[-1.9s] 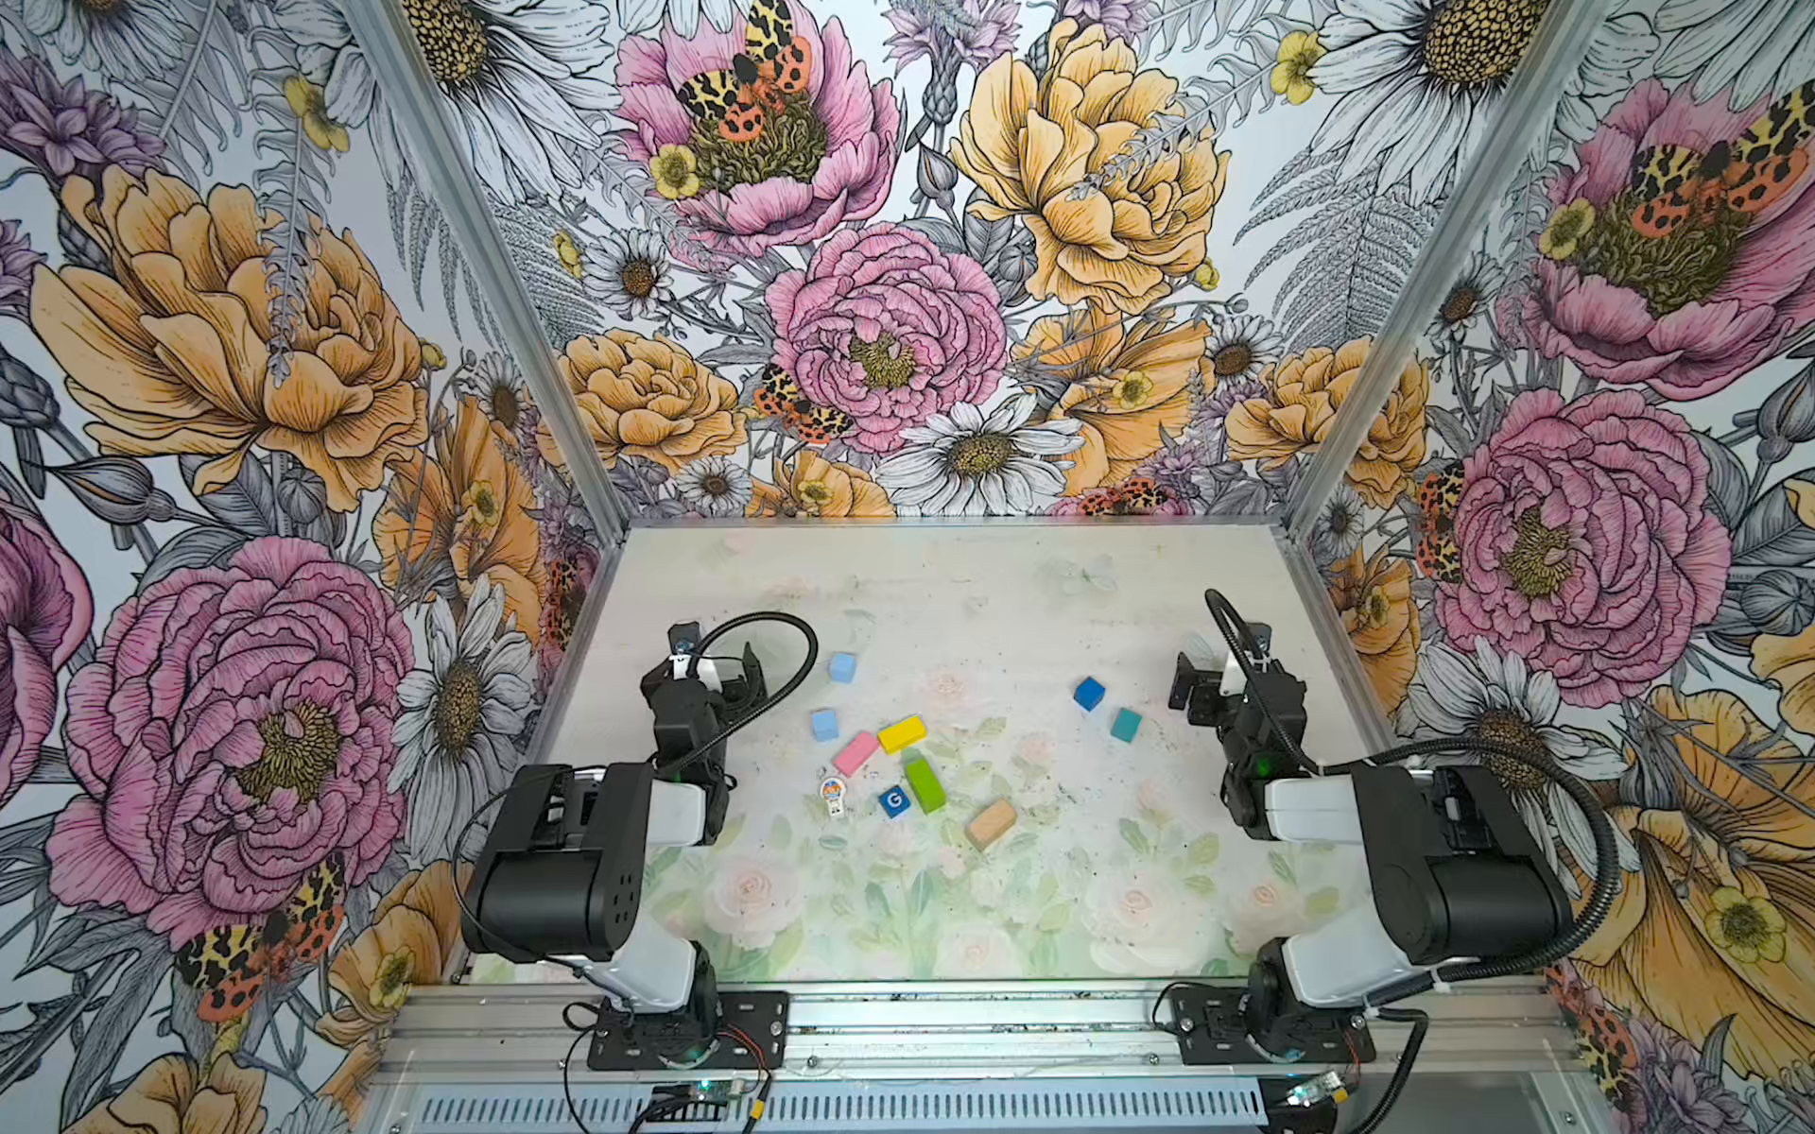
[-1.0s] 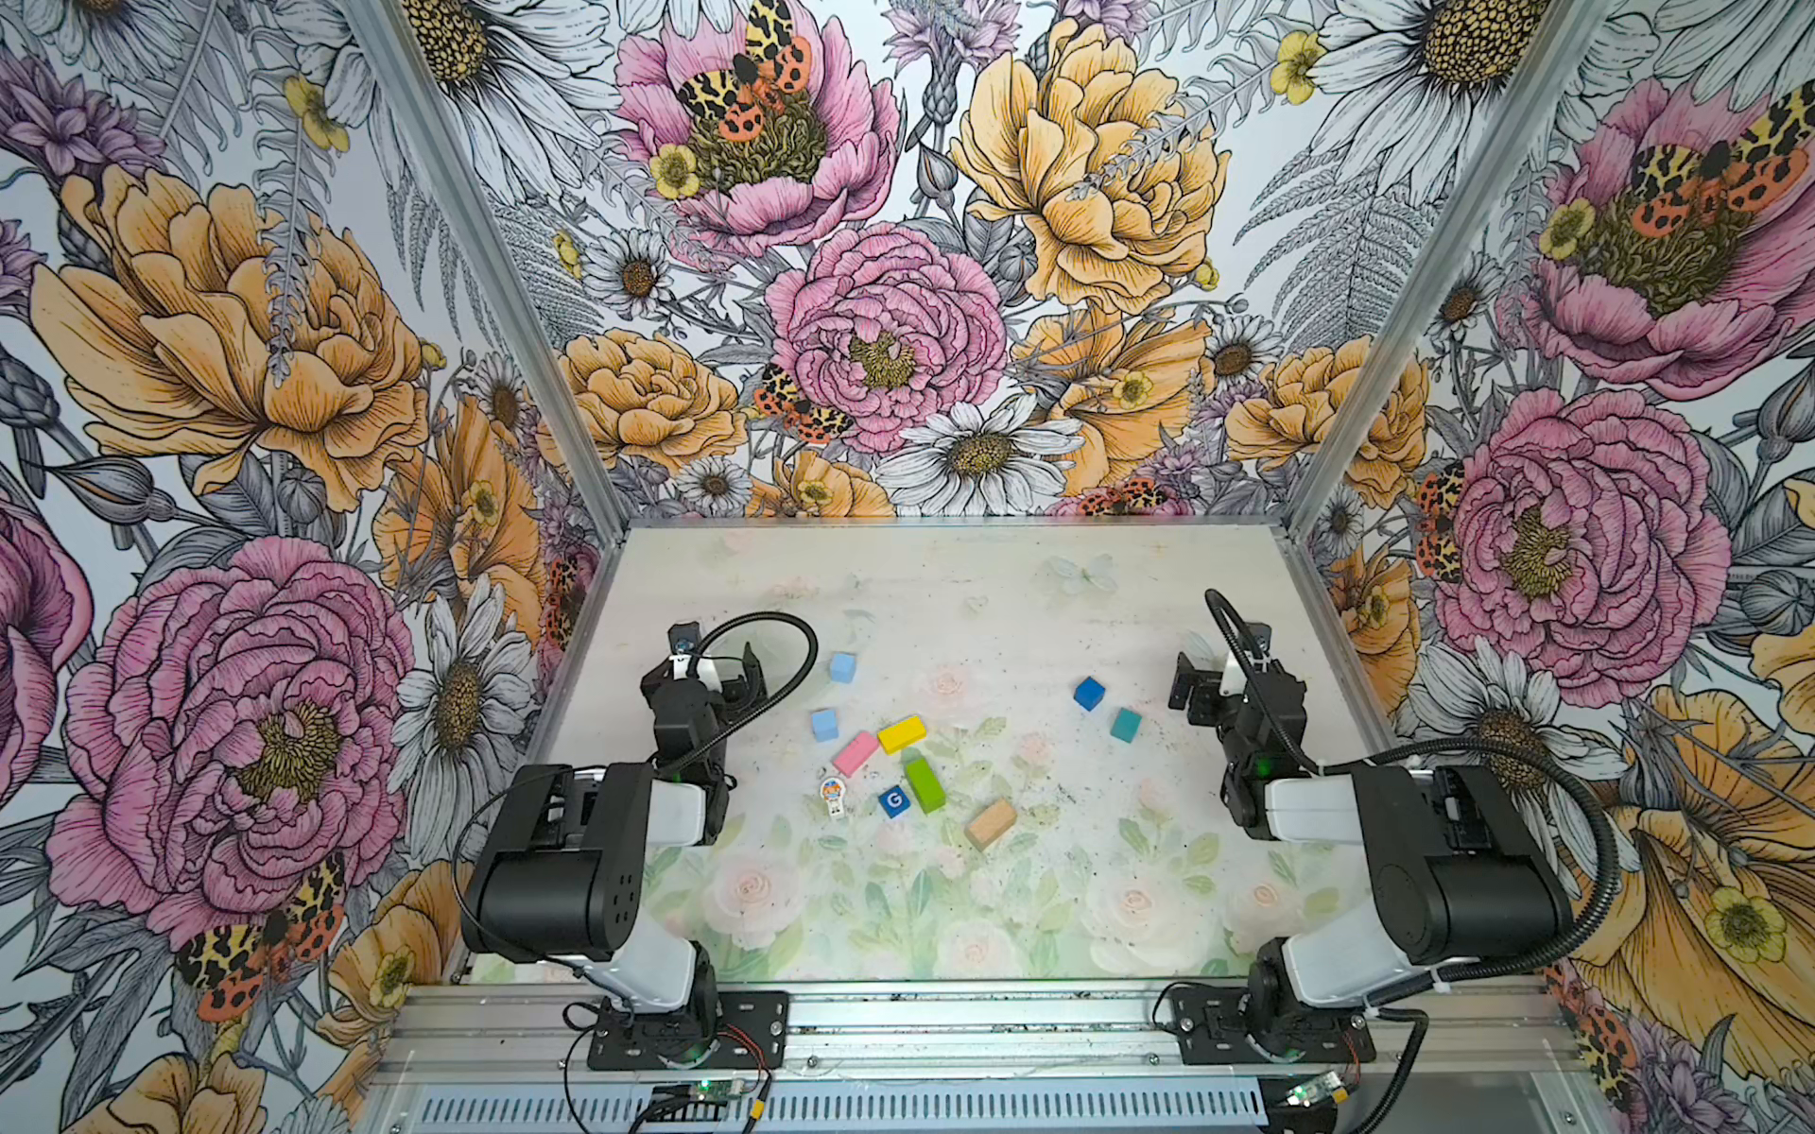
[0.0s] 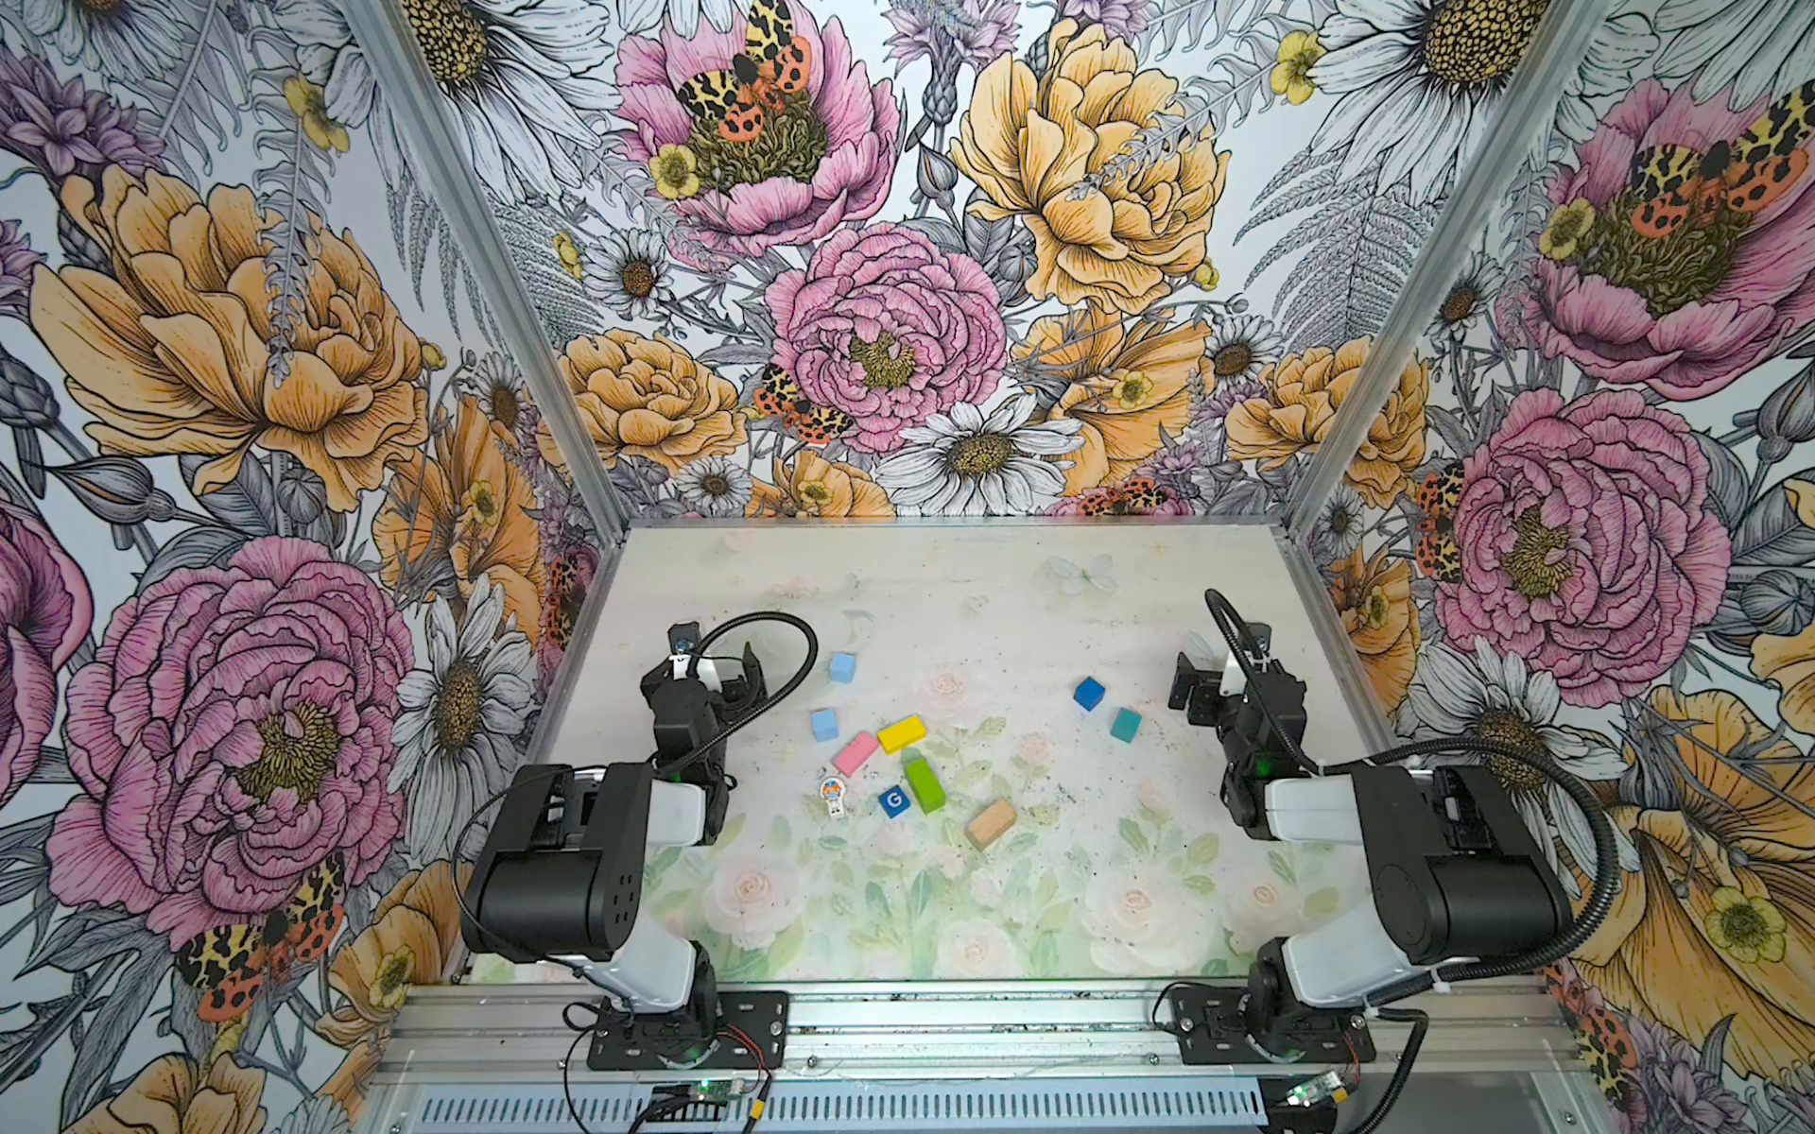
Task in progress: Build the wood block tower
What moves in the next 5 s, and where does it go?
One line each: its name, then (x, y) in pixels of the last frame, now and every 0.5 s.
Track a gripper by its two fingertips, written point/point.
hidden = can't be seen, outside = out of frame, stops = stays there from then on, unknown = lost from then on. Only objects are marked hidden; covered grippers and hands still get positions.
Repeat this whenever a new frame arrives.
left gripper: (675, 646)/(749, 644) (675, 646)/(749, 644) (675, 646)/(749, 644) (675, 646)/(749, 644) (675, 646)/(749, 644) (675, 646)/(749, 644) (678, 618)/(757, 612) (794, 644)/(878, 653) (819, 692)/(904, 708) (815, 699)/(905, 711) (807, 684)/(896, 697)
right gripper: (1180, 655)/(1248, 652) (1180, 655)/(1248, 652) (1180, 655)/(1248, 652) (1180, 655)/(1248, 652) (1180, 655)/(1248, 652) (1180, 655)/(1248, 652) (1183, 610)/(1251, 607) (1142, 652)/(1203, 661) (1116, 688)/(1176, 701) (1078, 676)/(1137, 695) (1060, 679)/(1122, 703)

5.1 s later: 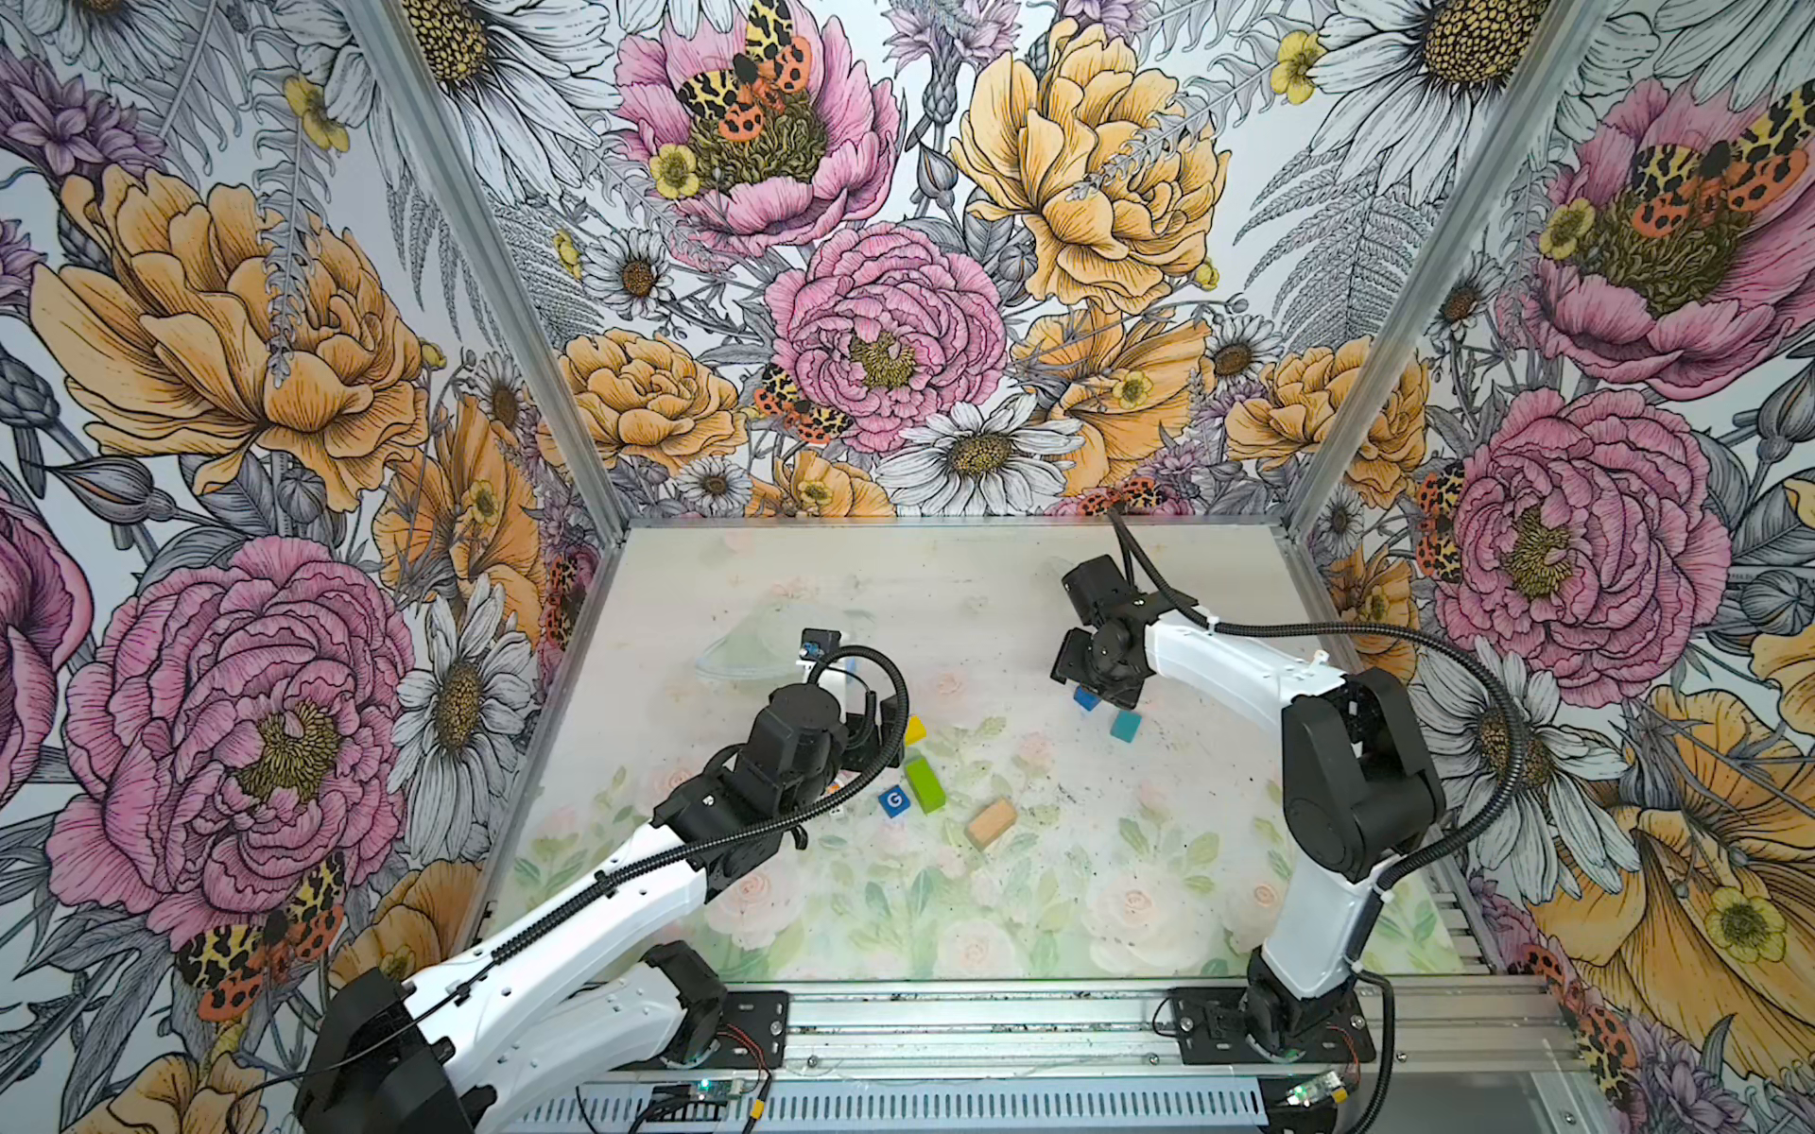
dark blue cube: (1089, 692) (1089, 692) (1078, 686) (1048, 670) (1018, 655) stops
teal cube: (1126, 723) (1126, 723) (1126, 723) (1126, 723) (1126, 723) (1126, 723) hidden hidden (1120, 720) (1106, 701) (1075, 664)
left gripper: (805, 680)/(893, 695) (805, 680)/(893, 695) (808, 680)/(896, 695) (801, 686)/(889, 700) (794, 692)/(882, 706) (797, 694)/(884, 708) (826, 708)/(912, 724) (842, 714)/(926, 731) (846, 712)/(929, 729) (845, 704)/(928, 722) (833, 697)/(915, 714)
right gripper: (1058, 680)/(1120, 706) (1055, 683)/(1115, 709) (1063, 680)/(1095, 692) (1034, 666)/(1065, 673) (1004, 652)/(1035, 655) (1009, 642)/(1063, 647) (1074, 712)/(1130, 722) (1103, 737)/(1153, 748) (1103, 723)/(1142, 732) (1089, 698)/(1123, 707) (1063, 661)/(1093, 668)

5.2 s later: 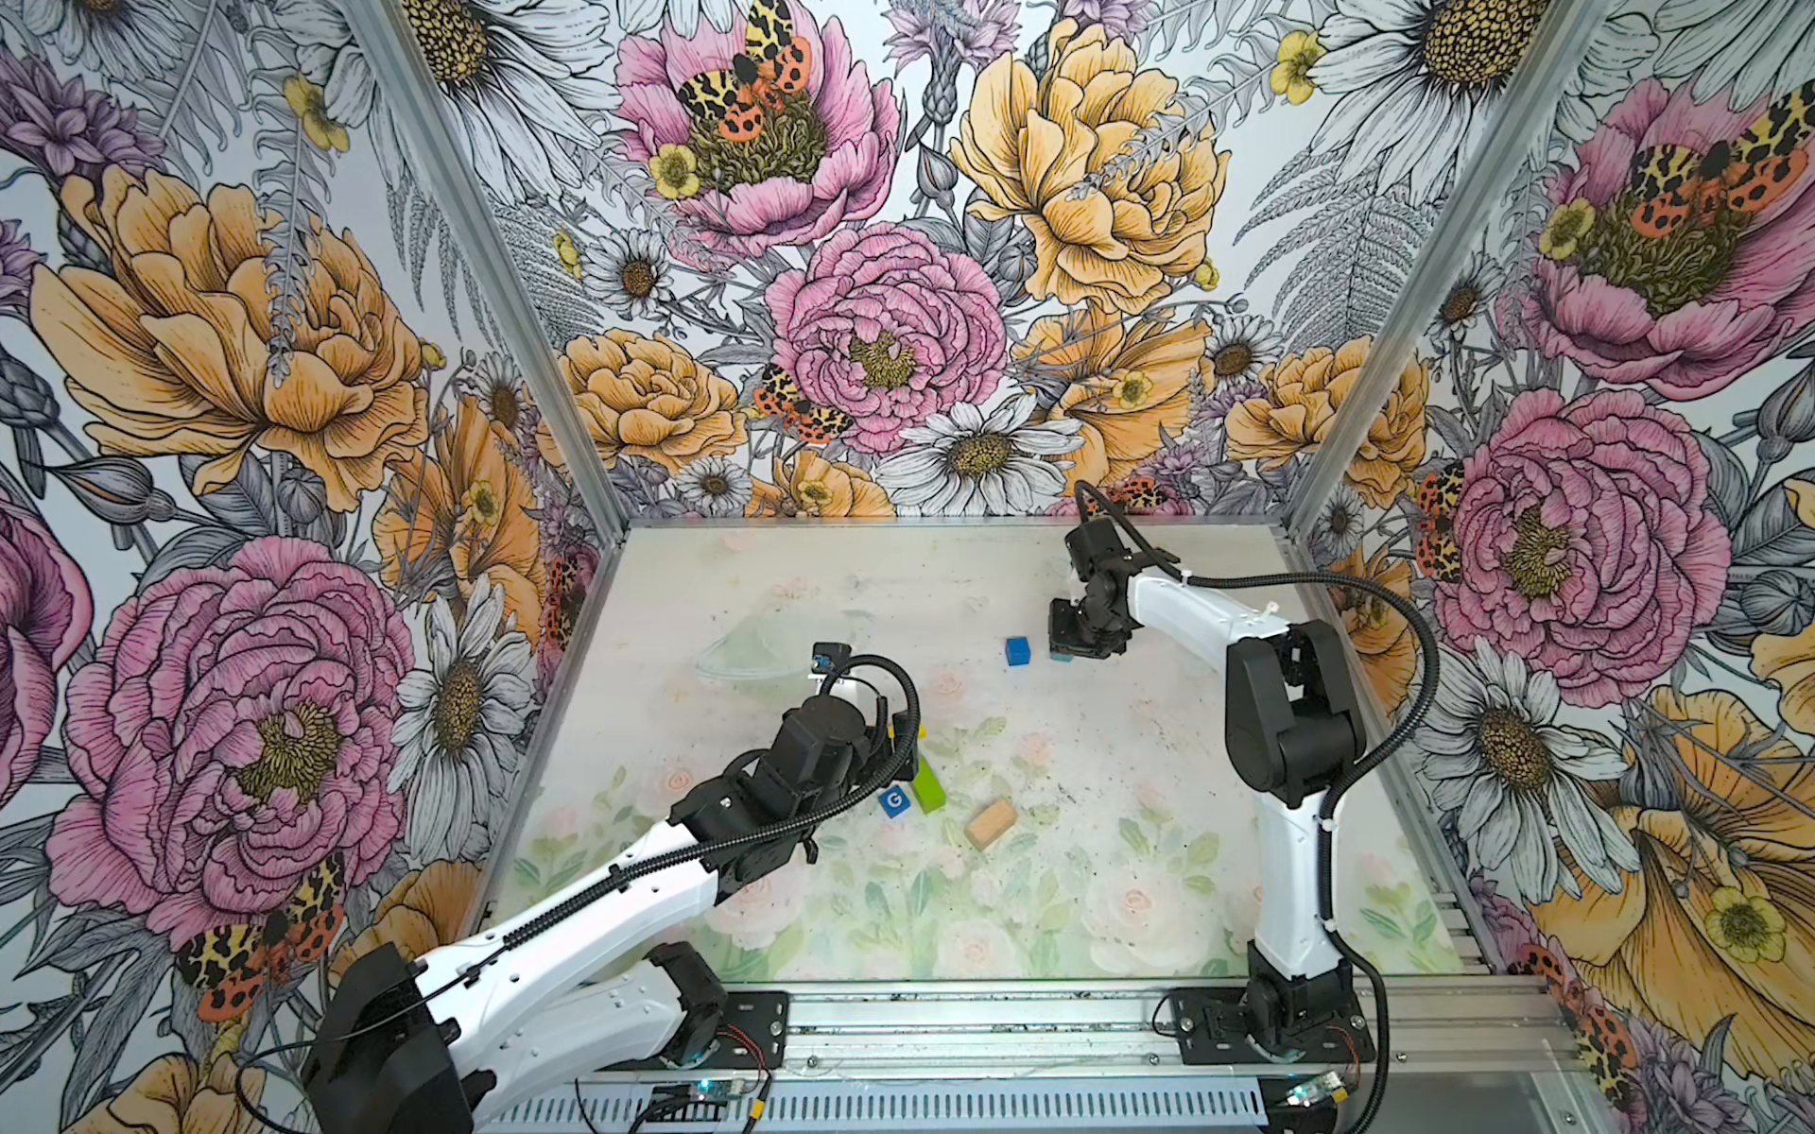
left gripper: (828, 695)/(910, 712) (825, 692)/(907, 709) (825, 692)/(907, 709) (822, 690)/(907, 706) (818, 687)/(905, 701) (805, 691)/(893, 705) (791, 694)/(877, 706) (782, 697)/(867, 706) (782, 697)/(867, 708) (776, 706)/(861, 716) (784, 759)/(859, 761)
right gripper: (1052, 646)/(1080, 652) (1040, 641)/(1068, 646) (1033, 641)/(1065, 646) (1021, 640)/(1066, 645) (1002, 638)/(1066, 644) (999, 644)/(1067, 649) (998, 646)/(1062, 651) (1005, 649)/(1058, 652) (1002, 651)/(1062, 652) (994, 638)/(1066, 638) (957, 716)/(1024, 711)

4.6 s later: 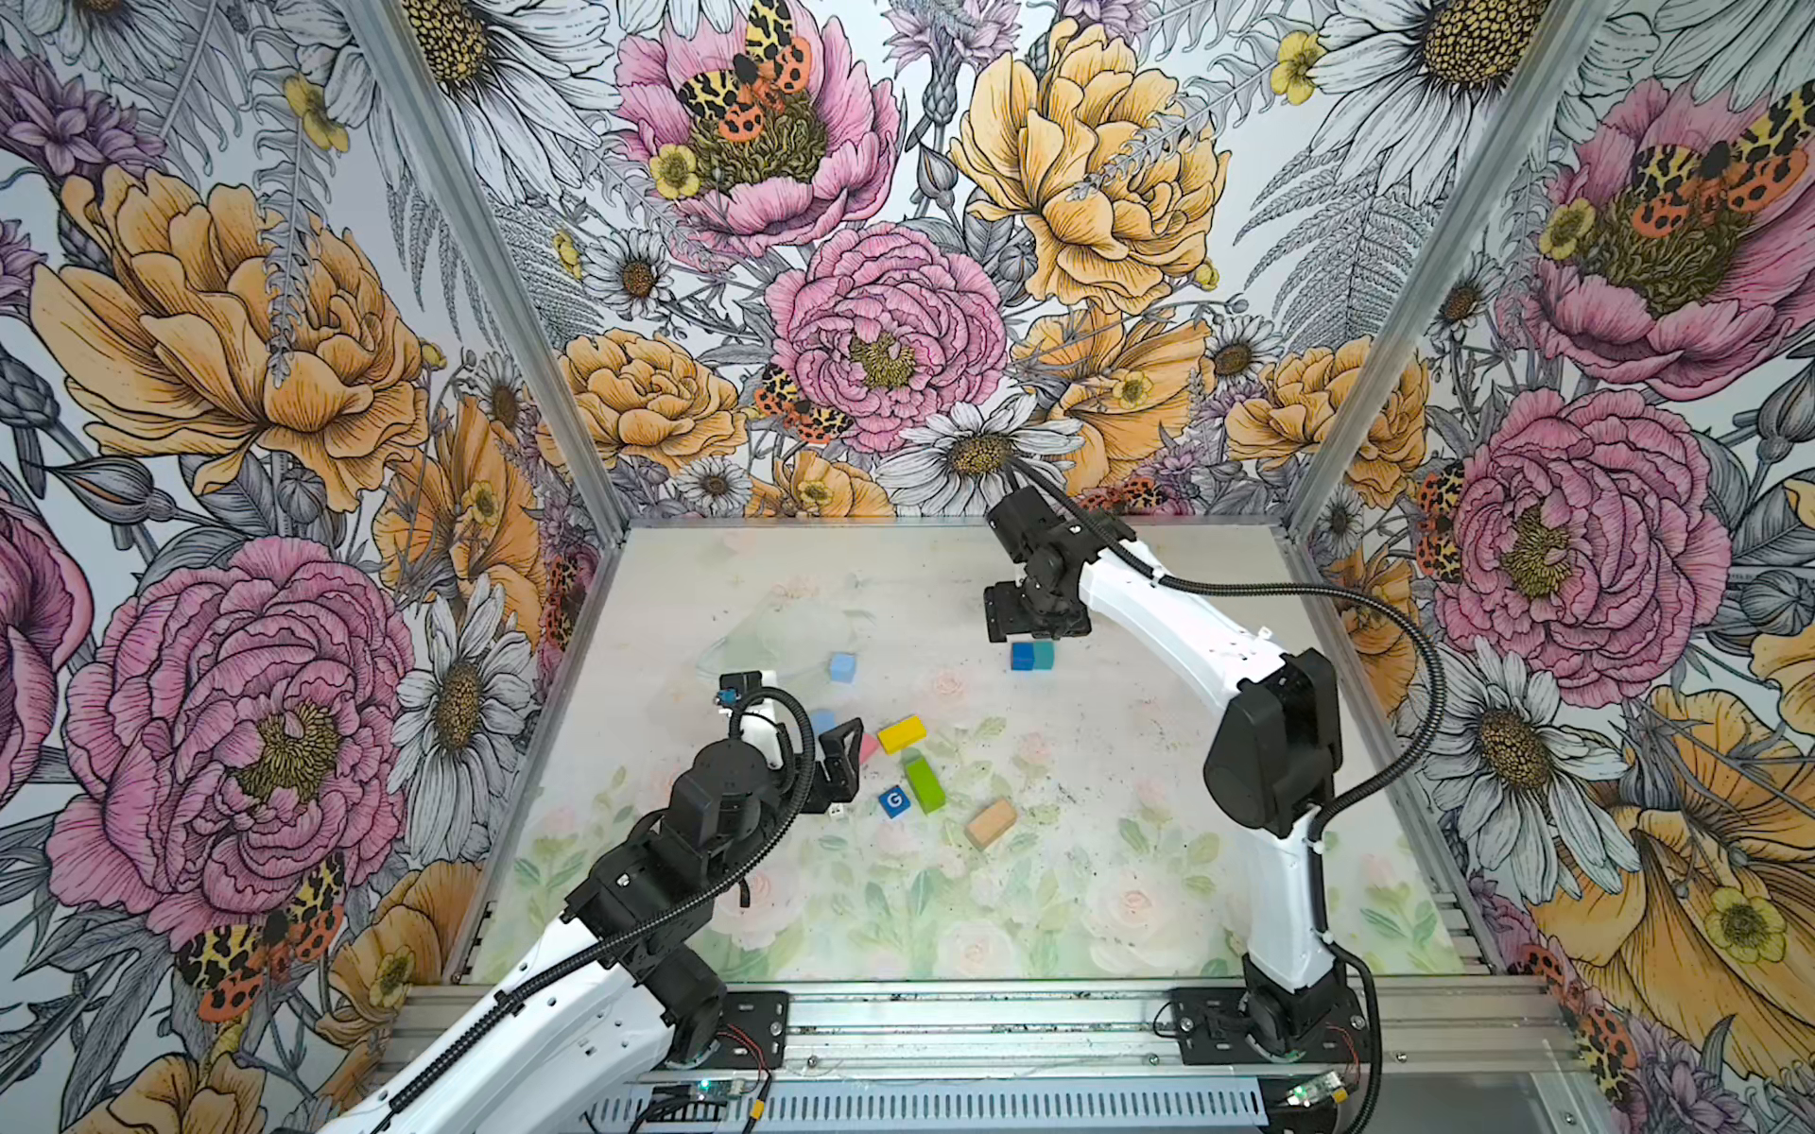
green rectangular block: (922, 782) (922, 782) (923, 782) (938, 774) (1008, 750) hidden hidden hidden hidden hidden hidden
left gripper: (774, 709)/(859, 717) (786, 772)/(859, 772) (791, 797)/(858, 794) (790, 797)/(855, 792) (788, 793)/(854, 788) (790, 791)/(855, 784) (791, 791)/(856, 782) (794, 790)/(859, 782) (808, 785)/(871, 782) (834, 777)/(895, 779) (861, 768)/(919, 776)
right gripper: (993, 635)/(1066, 635) (948, 736)/(1014, 730) (920, 785)/(965, 773) (925, 781)/(959, 768) (993, 752)/(1028, 747) (1035, 744)/(1070, 746) (1033, 752)/(1067, 755) (1020, 744)/(1053, 747) (1041, 748)/(1072, 751) (1034, 735)/(1073, 738) (1028, 722)/(1074, 725)

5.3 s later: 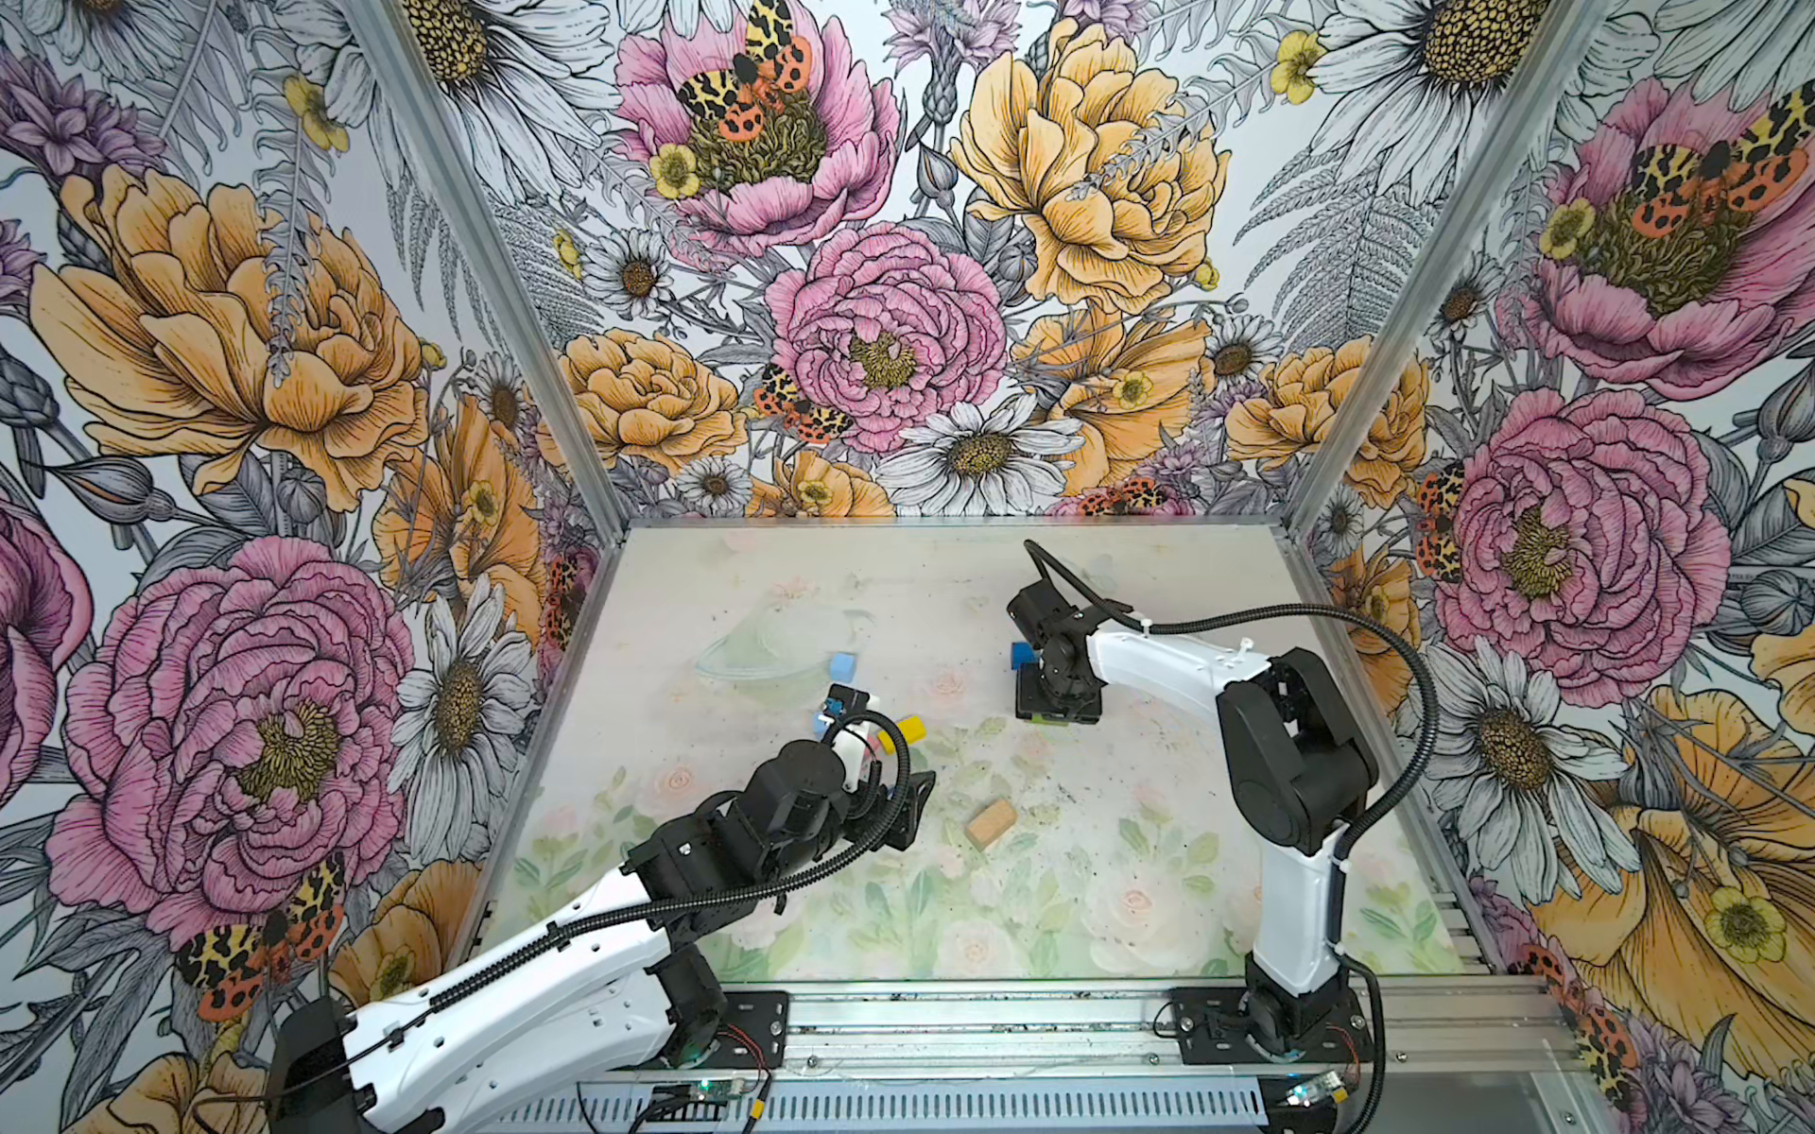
green rectangular block: (1049, 709) (1032, 683) stops
left gripper: (876, 763)/(933, 774) (862, 754)/(925, 760) (856, 751)/(919, 757) (856, 748)/(919, 753) (852, 746)/(916, 751) (842, 748)/(907, 751) (839, 802)/(907, 822) (839, 802)/(902, 819) (795, 762)/(843, 771) (798, 747)/(846, 758) (799, 743)/(847, 753)
right gripper: (1024, 714)/(1075, 717) (1007, 686)/(1058, 689) (1012, 678)/(1063, 680) (1011, 674)/(1062, 677) (1016, 666)/(1070, 671) (1032, 652)/(1095, 661) (1098, 734)/(1151, 743) (1089, 746)/(1146, 754) (1032, 727)/(1091, 732) (1004, 726)/(1064, 727) (993, 758)/(1053, 751)

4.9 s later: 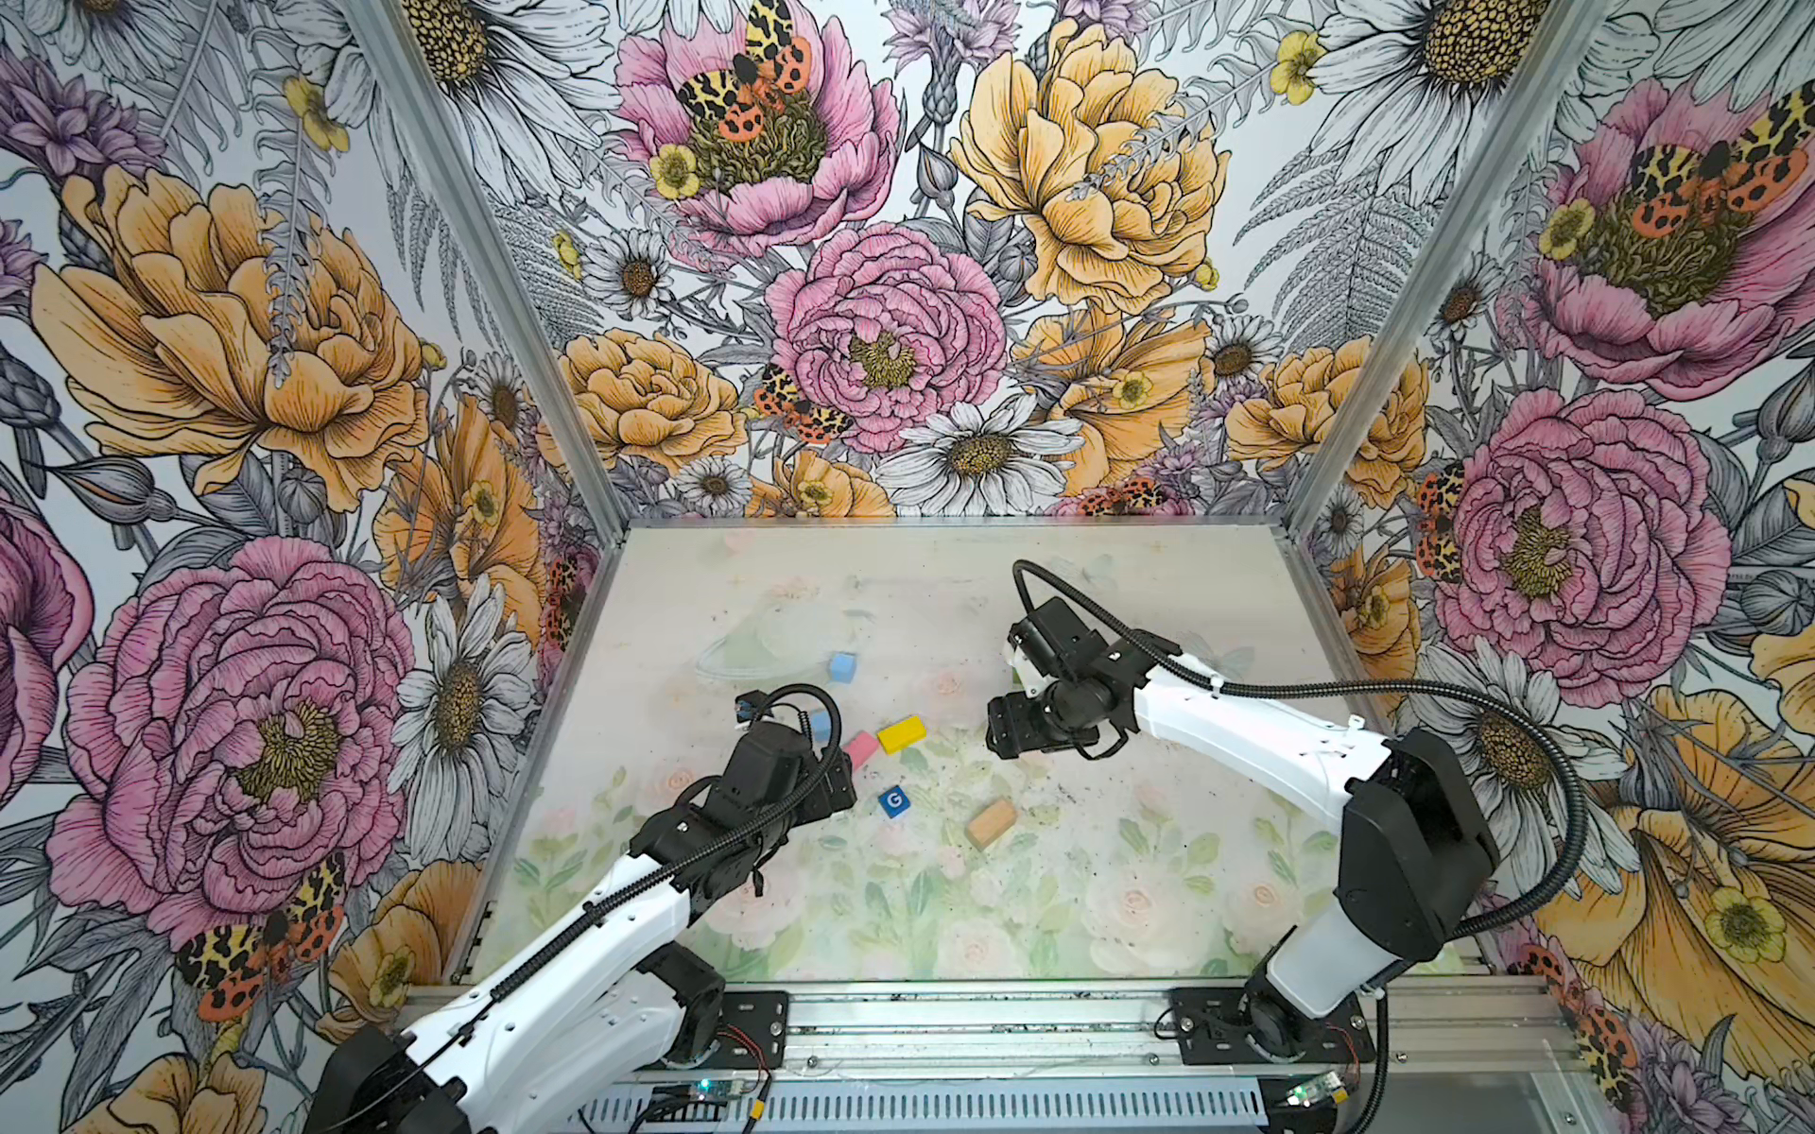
left gripper: (800, 740)/(848, 751) (797, 753)/(844, 762) (795, 766)/(841, 773) (793, 772)/(839, 777) stops
right gripper: (995, 751)/(1055, 746) (986, 783)/(1047, 774) (976, 815)/(1038, 802) (967, 827)/(1030, 812) (958, 826)/(1022, 810) (949, 825)/(1014, 808) (933, 807)/(996, 789) (915, 784)/(975, 765) (897, 761)/(954, 742) (893, 706)/(950, 689) (910, 709)/(953, 695)

